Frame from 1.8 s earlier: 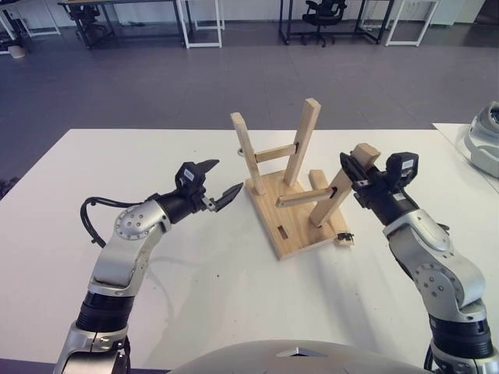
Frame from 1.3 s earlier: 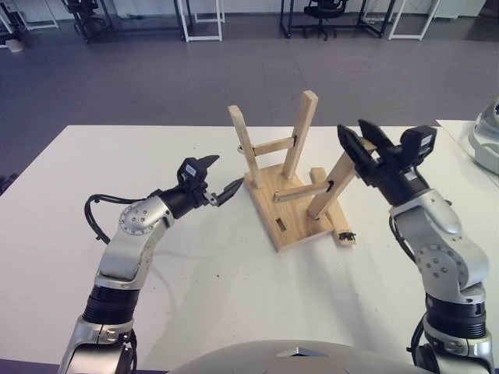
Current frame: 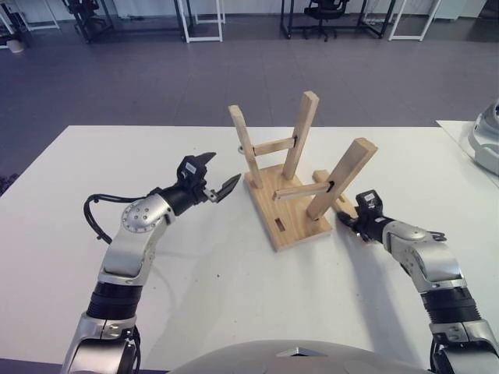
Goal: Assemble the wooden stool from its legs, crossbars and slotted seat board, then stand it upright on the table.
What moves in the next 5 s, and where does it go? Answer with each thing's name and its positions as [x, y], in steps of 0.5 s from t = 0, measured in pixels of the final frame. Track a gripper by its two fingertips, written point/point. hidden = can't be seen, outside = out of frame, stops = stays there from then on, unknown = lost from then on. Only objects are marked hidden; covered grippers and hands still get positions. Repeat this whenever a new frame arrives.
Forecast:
wooden stool assembly: [295, 181] [295, 180] [295, 180] [294, 180] [294, 180] [278, 179] [268, 180] stops
slotted wooden stool leg: [343, 206] [320, 33] [264, 43] [237, 93] [210, 143] [202, 178] [202, 189] [206, 186] [215, 185] [218, 186] [220, 185]
left gripper: [217, 153]/[241, 174] [202, 0]/[234, 0] [204, 0]/[240, 0] [191, 51]/[223, 49] [177, 101]/[207, 98] [166, 142]/[193, 137] [166, 154]/[192, 148] [175, 149]/[200, 144] [190, 149]/[214, 144] [193, 149]/[217, 144] [198, 148]/[221, 143]
right gripper: [337, 213]/[356, 205] [319, 59]/[347, 29] [278, 81]/[299, 48] [307, 128]/[326, 101] [337, 176]/[353, 155] [310, 213]/[323, 193] [291, 228]/[303, 206] [287, 228]/[299, 206] [299, 170]/[319, 150] [278, 125]/[298, 99] [234, 166]/[240, 132]

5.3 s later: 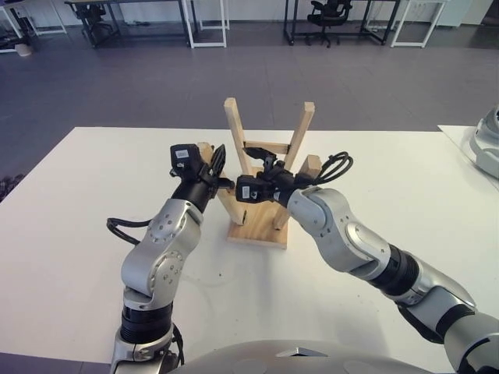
wooden stool assembly: [267, 182] [287, 180] [285, 177] [286, 177] [293, 179] [290, 177] [276, 200] [275, 199] [275, 194] [276, 192] [272, 210]
slotted wooden stool leg: [221, 185] [242, 182] [245, 183] [247, 183] [257, 182] [253, 182] [223, 179] [226, 172] [232, 168] [234, 181] [235, 210]
left gripper: [201, 148]/[224, 144] [225, 122]/[247, 118] [234, 86]/[261, 91] [223, 76]/[251, 79] [249, 93]/[274, 107] [196, 65]/[224, 74] [146, 150]/[173, 160] [191, 213]/[208, 229] [197, 216]/[214, 229] [197, 216]/[215, 238] [194, 225]/[206, 254]
right gripper: [237, 180]/[242, 149] [257, 171]/[261, 141] [316, 83]/[343, 62] [317, 98]/[341, 87] [324, 108]/[346, 100] [317, 153]/[334, 139] [345, 76]/[376, 48] [329, 200]/[345, 182] [331, 227]/[344, 208] [342, 224]/[356, 204] [345, 245]/[353, 219]

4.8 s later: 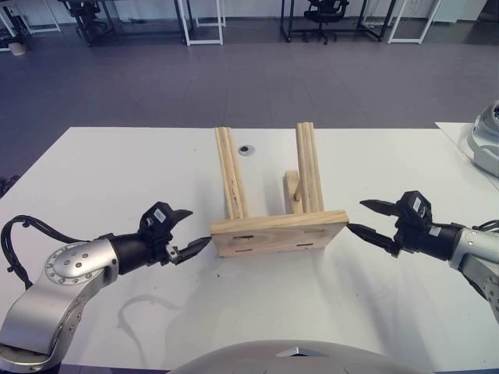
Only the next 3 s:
wooden stool assembly: [276, 205] [266, 218] [267, 221] [273, 230] [279, 240] [281, 243] [279, 238]
slotted wooden stool leg: [235, 205] [235, 218] [235, 220] [227, 246] [218, 272] [215, 288] [219, 288]
left gripper: [193, 212]/[212, 238] [195, 244]/[198, 279] [212, 238]/[215, 266] [208, 227]/[212, 240] [203, 216]/[208, 214] [187, 191]/[192, 181] [154, 145]/[157, 136]
right gripper: [346, 224]/[359, 202] [344, 277]/[343, 245] [314, 266]/[317, 241] [335, 250]/[338, 237] [355, 234]/[360, 234] [371, 203]/[374, 211] [381, 150]/[376, 160]

